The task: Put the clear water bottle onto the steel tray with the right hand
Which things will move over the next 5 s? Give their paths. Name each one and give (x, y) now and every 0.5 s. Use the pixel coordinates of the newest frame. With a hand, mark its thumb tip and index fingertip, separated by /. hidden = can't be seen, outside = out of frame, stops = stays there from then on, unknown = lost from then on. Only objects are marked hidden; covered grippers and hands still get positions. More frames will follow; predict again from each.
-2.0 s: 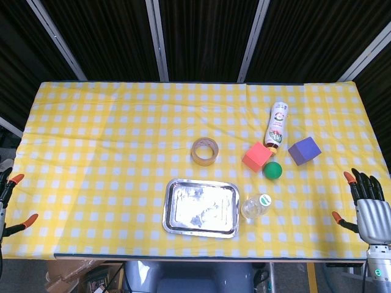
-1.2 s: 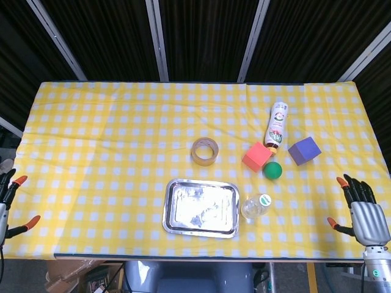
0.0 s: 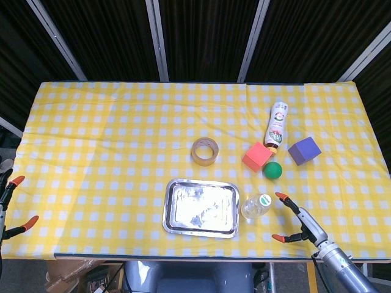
clear water bottle: (255, 206) (255, 206) (255, 206) (251, 206) (255, 209) (261, 207) (262, 199) (251, 204) (243, 202) (246, 191) (254, 186)
left hand: (38, 216)/(24, 176) (38, 216)/(24, 176) (44, 217)/(33, 178) (45, 218)/(35, 179) (47, 219)/(38, 180) (47, 219)/(38, 181) (44, 218)/(35, 180) (41, 217)/(30, 179) (40, 217)/(29, 178) stops
right hand: (272, 236)/(276, 193) (256, 232)/(260, 190) (246, 229)/(250, 187) (241, 226)/(245, 188) (243, 215)/(244, 200) (248, 210)/(249, 201) (246, 203)/(248, 192) (234, 210)/(236, 199) (226, 208)/(227, 197) (228, 197)/(230, 186) (236, 193)/(238, 183)

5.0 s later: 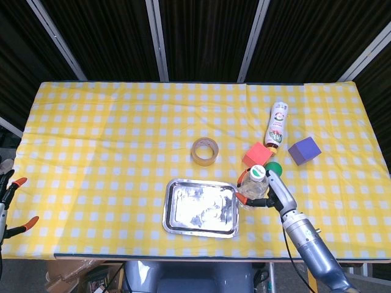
clear water bottle: (254, 186) (255, 198) (262, 190) (265, 195) (286, 196) (304, 194) (289, 201) (313, 196) (283, 197) (244, 203) (227, 211)
right hand: (236, 193)/(238, 183) (239, 203)/(241, 195) (241, 197)/(243, 184) (246, 201)/(248, 190) (269, 198)/(272, 189) (286, 195)/(289, 187) (271, 205)/(273, 195) (295, 196)/(299, 187) (264, 200)/(267, 191) (227, 208)/(230, 198) (211, 216)/(213, 207)

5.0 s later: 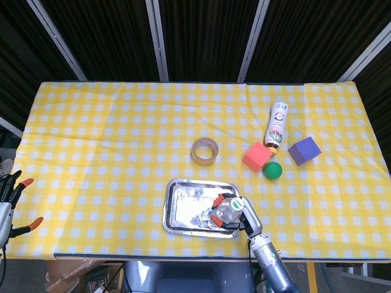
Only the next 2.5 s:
clear water bottle: (227, 211) (221, 208) (224, 207) (216, 214) (215, 216) (221, 215)
right hand: (211, 216)/(213, 207) (206, 211)/(208, 202) (210, 209)/(213, 201) (203, 219)/(204, 209) (203, 229)/(206, 195) (229, 220)/(233, 179)

